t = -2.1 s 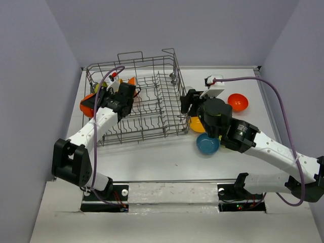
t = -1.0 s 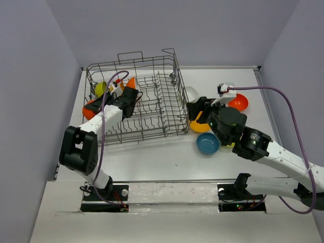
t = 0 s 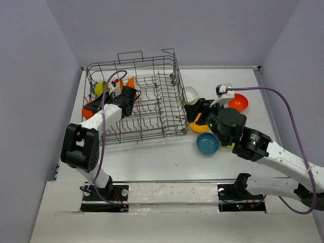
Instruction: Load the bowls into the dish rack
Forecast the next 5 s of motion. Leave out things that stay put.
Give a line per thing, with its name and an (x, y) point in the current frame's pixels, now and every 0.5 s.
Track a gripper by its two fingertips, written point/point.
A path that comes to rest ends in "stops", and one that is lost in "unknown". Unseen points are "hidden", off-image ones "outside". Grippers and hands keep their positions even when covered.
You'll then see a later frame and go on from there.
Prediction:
red-orange bowl: (91, 110) (90, 110) (90, 109) (91, 109) (92, 109) (94, 109) (95, 109) (96, 109) (96, 109) (96, 110) (98, 111)
robot's left gripper: (85, 107)/(85, 107) (84, 107)/(84, 107) (84, 107)/(84, 107) (85, 107)/(85, 107) (88, 107)/(88, 107) (90, 106)/(91, 108) (92, 106)/(95, 110) (94, 106)/(97, 111) (94, 107)/(97, 112) stops

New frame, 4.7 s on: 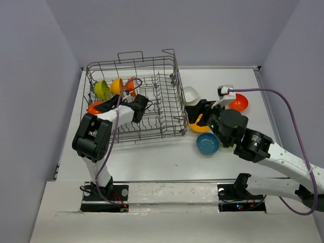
red-orange bowl: (97, 110) (99, 112) (99, 112) (99, 113) (99, 114) (99, 115) hidden hidden hidden hidden (100, 116)
robot's left gripper: (95, 108)/(98, 112) (97, 108)/(100, 113) (97, 109)/(102, 114) (97, 111)/(103, 115) (98, 112)/(106, 116) (98, 114)/(107, 117) (98, 114)/(110, 117) (98, 112)/(111, 114) (102, 106)/(116, 107) (118, 96)/(134, 97) (120, 97)/(136, 97)
robot's right gripper: (186, 106)/(198, 104) (187, 105)/(198, 104) (187, 106)/(198, 105) (187, 106)/(198, 105) (187, 106)/(198, 105) (186, 106)/(198, 105) (186, 106)/(198, 105) (185, 107)/(197, 105) (189, 101)/(202, 101) (211, 87)/(225, 91) (214, 88)/(226, 92)

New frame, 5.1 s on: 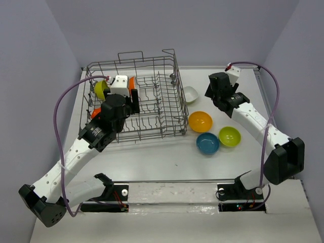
yellow-orange bowl: (200, 122) (200, 122) (200, 122) (200, 122) (199, 120) (201, 109) (210, 91) (212, 75) (186, 76) (161, 82) (155, 84)
robot's left gripper: (121, 97)/(136, 98) (123, 99)/(138, 100) (124, 100)/(140, 101) (125, 100)/(140, 102) (126, 101)/(141, 103) (127, 102)/(142, 104) (128, 103)/(143, 105) (127, 97)/(143, 99) (124, 83)/(141, 82) (122, 77)/(139, 75) (130, 82)/(145, 81)
robot's right gripper: (212, 91)/(224, 95) (209, 107)/(219, 110) (209, 119)/(219, 121) (206, 119)/(215, 122) (208, 120)/(213, 122) (210, 118)/(210, 118) (223, 108)/(223, 108) (229, 76)/(229, 76) (195, 73)/(195, 73) (172, 82)/(172, 82) (165, 80)/(165, 80)

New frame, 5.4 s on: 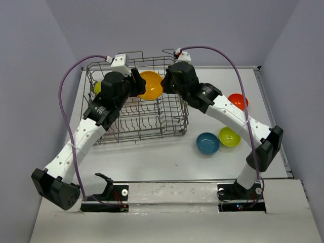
yellow-orange bowl: (150, 86) (150, 86) (149, 85) (148, 86) (146, 90) (129, 93) (113, 96) (110, 101) (110, 104) (109, 106) (108, 102)
robot's left gripper: (135, 82)/(145, 81) (136, 84)/(141, 83) (137, 84)/(138, 83) (135, 84)/(135, 84) (133, 88)/(133, 88) (105, 86)/(105, 86) (104, 92)/(104, 92) (109, 99)/(109, 99) (108, 102)/(108, 102) (107, 103)/(107, 103) (106, 100)/(106, 100)
robot's right gripper: (162, 82)/(162, 82) (162, 81)/(162, 81) (162, 80)/(162, 80) (160, 81)/(161, 81) (157, 77)/(169, 77) (179, 74)/(192, 75) (188, 82)/(201, 84) (192, 85)/(205, 87) (195, 85)/(208, 87) (195, 87)/(209, 88) (199, 86)/(213, 88)

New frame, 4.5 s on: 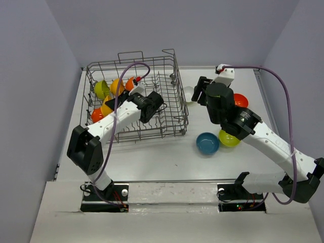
yellow-orange bowl: (109, 106) (108, 102) (105, 90) (105, 79) (108, 88) (108, 101) (110, 104) (112, 105) (112, 106) (113, 107) (114, 108)
robot's left gripper: (107, 103)/(107, 103) (105, 99)/(105, 99) (96, 77)/(96, 77) (99, 82)/(99, 82) (116, 89)/(116, 89) (108, 92)/(108, 92) (112, 95)/(112, 95) (114, 95)/(114, 95) (114, 97)/(114, 97) (115, 98)/(115, 98) (117, 99)/(117, 99)
robot's right gripper: (196, 87)/(209, 89) (200, 86)/(213, 88) (199, 83)/(212, 85) (197, 83)/(210, 84) (196, 83)/(209, 85) (198, 86)/(210, 87) (200, 87)/(213, 88) (202, 87)/(215, 89) (203, 88)/(216, 90) stops

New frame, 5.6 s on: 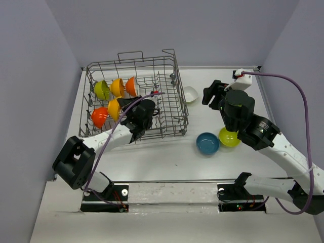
yellow-orange bowl: (115, 109) (117, 110) (118, 112) (119, 113) stops
robot's left gripper: (119, 100)/(119, 100) (122, 101)/(123, 101) (122, 100)/(124, 104) (121, 99)/(125, 106) (121, 99)/(125, 107) (121, 98)/(127, 108) (122, 98)/(129, 108) (125, 99)/(132, 109) (125, 95)/(134, 104) (120, 88)/(135, 95) (121, 89)/(136, 95)
robot's right gripper: (205, 88)/(218, 90) (205, 88)/(219, 90) (205, 88)/(219, 90) (205, 88)/(219, 90) (200, 89)/(214, 91) (198, 87)/(211, 88) (196, 87)/(210, 88) (197, 88)/(211, 89) (201, 88)/(215, 90) (221, 104)/(235, 108) (213, 141)/(226, 145)

